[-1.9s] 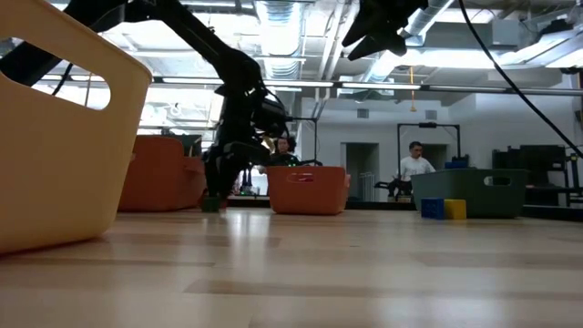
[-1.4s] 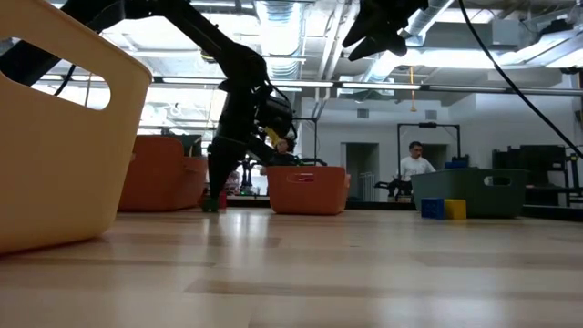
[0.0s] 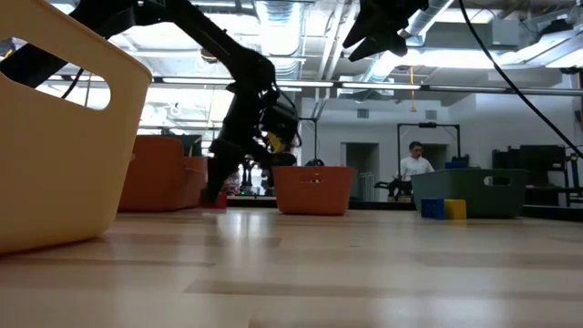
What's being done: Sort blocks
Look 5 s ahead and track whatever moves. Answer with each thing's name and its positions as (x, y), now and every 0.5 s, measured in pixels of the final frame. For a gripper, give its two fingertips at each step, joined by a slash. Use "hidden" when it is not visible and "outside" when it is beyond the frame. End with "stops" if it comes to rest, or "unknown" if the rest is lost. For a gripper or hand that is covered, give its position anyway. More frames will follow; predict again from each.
robot's left gripper: (206, 198)/(205, 199) (195, 145)/(198, 145) (151, 173)/(158, 172) (205, 148)/(211, 145) (226, 169)/(228, 169) (225, 165)/(223, 168) (225, 180)/(222, 184) (228, 183)/(226, 188) (223, 171)/(220, 175) (226, 174)/(225, 177) (237, 131)/(240, 132)
robot's right gripper: (344, 47)/(350, 60) (347, 51)/(354, 63) (348, 52)/(355, 65) (348, 53)/(354, 65) (344, 42)/(350, 56) (343, 42)/(349, 56) (342, 39)/(348, 54) (341, 37)/(347, 52) (341, 37)/(347, 52) (348, 48)/(355, 61) (424, 137)/(427, 142)

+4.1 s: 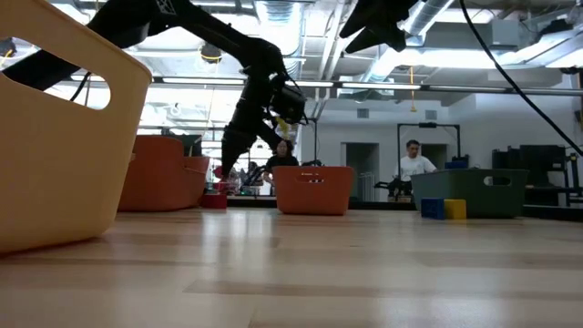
blue block: (433, 209) (433, 209) (433, 209) (433, 209) (431, 209) (431, 209) (431, 209) (431, 209) (431, 209) (432, 209) (416, 193)
robot's left gripper: (223, 170)/(220, 174) (228, 173)/(227, 176) (241, 119)/(245, 119) (265, 54)/(268, 46) (250, 20)/(252, 7) (248, 22)/(250, 9) (248, 22)/(250, 10) (248, 22)/(250, 10) (246, 23)/(248, 11) (236, 26)/(237, 15) (236, 26)/(237, 15)
robot's right gripper: (341, 38)/(348, 52) (368, 67)/(375, 78) (429, 142)/(429, 146) (435, 169)/(419, 171) (446, 203)/(425, 197) (442, 192)/(422, 187) (437, 195)/(419, 191) (451, 205)/(428, 202) (440, 213)/(422, 208) (448, 228)/(429, 223) (430, 209)/(419, 207)

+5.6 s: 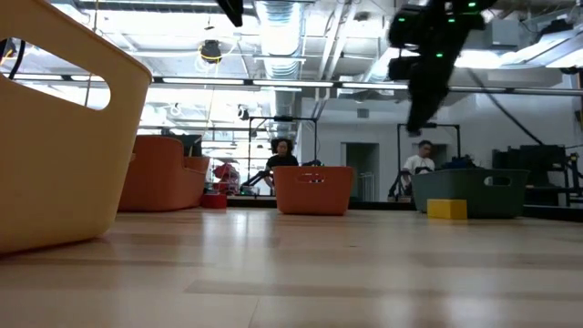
blue block: (415, 127) (468, 142) hidden hidden hidden hidden hidden hidden hidden hidden hidden
yellow block: (447, 209) (447, 209) (447, 209) (447, 209) (447, 209) (447, 209) (447, 209) (447, 209) (440, 202) (405, 167) (352, 85)
robot's left gripper: (238, 26)/(238, 15) (259, 18)/(260, 6) (259, 20)/(261, 9) (260, 24)/(261, 12) (260, 22)/(260, 10) (257, 21)/(258, 7) (257, 21)/(258, 7) (257, 21)/(259, 7) (257, 21)/(259, 7) (257, 21)/(258, 8) (227, 23)/(223, 20)
robot's right gripper: (407, 133)/(408, 135) (452, 149)/(467, 151) (456, 168)/(473, 170) (440, 130)/(453, 136) (447, 137)/(433, 144) (462, 173)/(431, 174) (460, 184)/(430, 185) (459, 195)/(430, 193) (471, 210)/(439, 207) (460, 207)/(438, 204) (352, 77)/(353, 99)

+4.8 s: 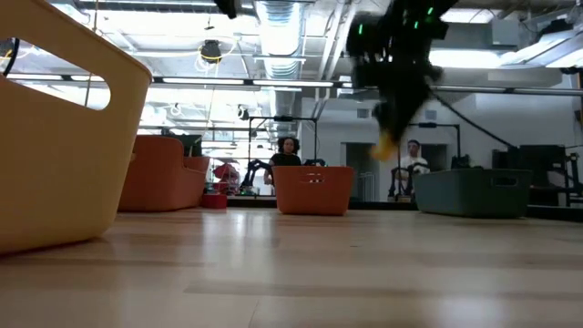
yellow block: (384, 146) (321, 34) hidden hidden hidden hidden hidden hidden hidden hidden hidden
robot's left gripper: (234, 18)/(228, 14) outside outside outside outside outside outside outside outside outside (71, 26)/outside
robot's right gripper: (397, 148)/(388, 155) outside/(313, 30) outside outside outside outside outside/(281, 12) outside/(282, 27) outside/(283, 28) outside/(283, 27) (290, 48)/(309, 84)

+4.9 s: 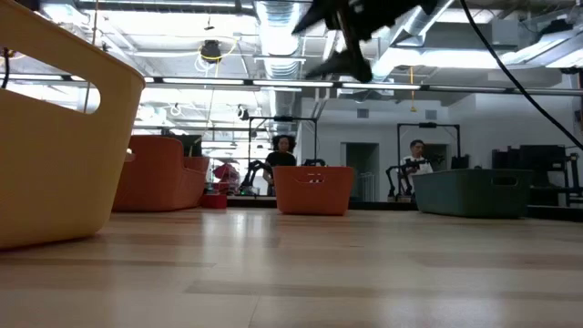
robot's left gripper: (2, 25)/outside (139, 25)/outside outside outside outside (195, 16)/outside (215, 106)/(223, 100) (236, 151)/(245, 149) (231, 171)/(238, 172) (218, 176)/(223, 179) (213, 184)/(217, 188)
robot's right gripper: (288, 32)/(305, 74) (252, 26)/(272, 62) (250, 27)/(270, 56) (257, 33)/(274, 53) (285, 35)/(297, 52) (303, 41)/(307, 56) (306, 46)/(313, 58) (314, 46)/(316, 56) (310, 42)/(312, 55) (304, 37)/(306, 50) (304, 33)/(305, 48)

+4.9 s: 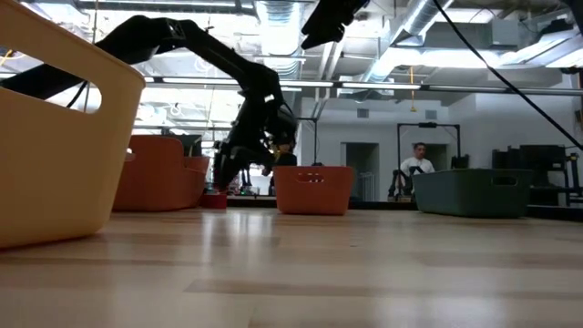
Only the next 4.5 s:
robot's left gripper: (213, 184)/(217, 187) (216, 183)/(218, 186) (230, 175)/(231, 177) (229, 148)/(233, 149) (188, 103)/(196, 99) (171, 70)/(180, 61) (161, 63)/(169, 54) (157, 62)/(165, 53) stops
robot's right gripper: (304, 33)/(304, 47) (304, 33)/(304, 48) (310, 40)/(310, 55) (327, 18)/(325, 34) (269, 64)/(274, 78) (231, 114)/(242, 124) (220, 144)/(233, 152) (209, 156)/(223, 161) (197, 167)/(212, 173) (208, 176)/(225, 178)

